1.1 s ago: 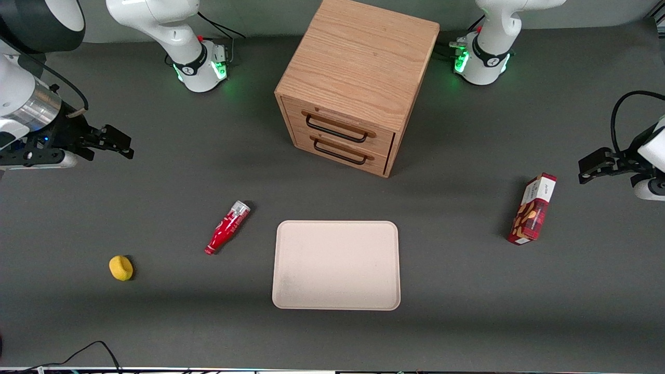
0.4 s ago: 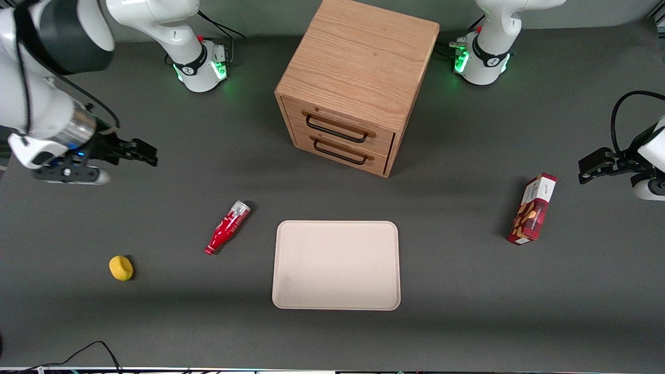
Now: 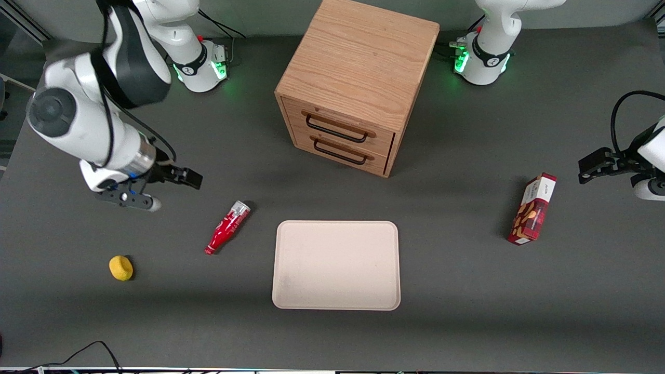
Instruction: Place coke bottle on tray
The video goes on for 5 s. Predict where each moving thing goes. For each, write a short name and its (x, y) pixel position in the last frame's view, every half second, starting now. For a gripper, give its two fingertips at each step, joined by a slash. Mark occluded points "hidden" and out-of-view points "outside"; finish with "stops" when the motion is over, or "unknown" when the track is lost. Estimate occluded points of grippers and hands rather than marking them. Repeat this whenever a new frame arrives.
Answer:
red coke bottle: (228, 226) (228, 226) (228, 226) (227, 226) (226, 226) (224, 225) (206, 209) (171, 167) (183, 170) (244, 209) (275, 232)
gripper: (164, 178)/(197, 184) (202, 211)/(226, 223) (213, 213)/(235, 225) (218, 216)/(240, 228) (223, 220)/(235, 227) (222, 220)/(234, 227) (204, 202)/(218, 210) (164, 155)/(184, 161) (163, 157)/(183, 162) (242, 203)/(261, 204) (270, 228)/(288, 229)

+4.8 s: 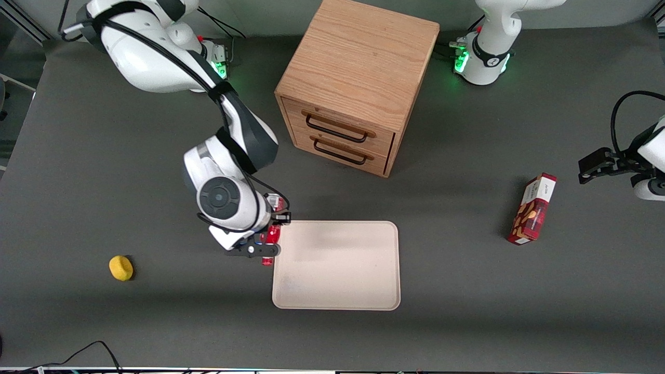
red coke bottle: (272, 229) (279, 238) (287, 248) (291, 256) (292, 261) (300, 261) (308, 262) (321, 263) (334, 264) (345, 264) (358, 265)
gripper: (262, 221)/(280, 221) (276, 236)/(293, 236) (278, 242)/(295, 243) (282, 252)/(299, 252) (281, 255)/(302, 255) (265, 250)/(294, 250) (231, 217)/(262, 218) (156, 176)/(191, 173) (119, 141)/(155, 138) (113, 139)/(149, 134) (111, 138)/(147, 133)

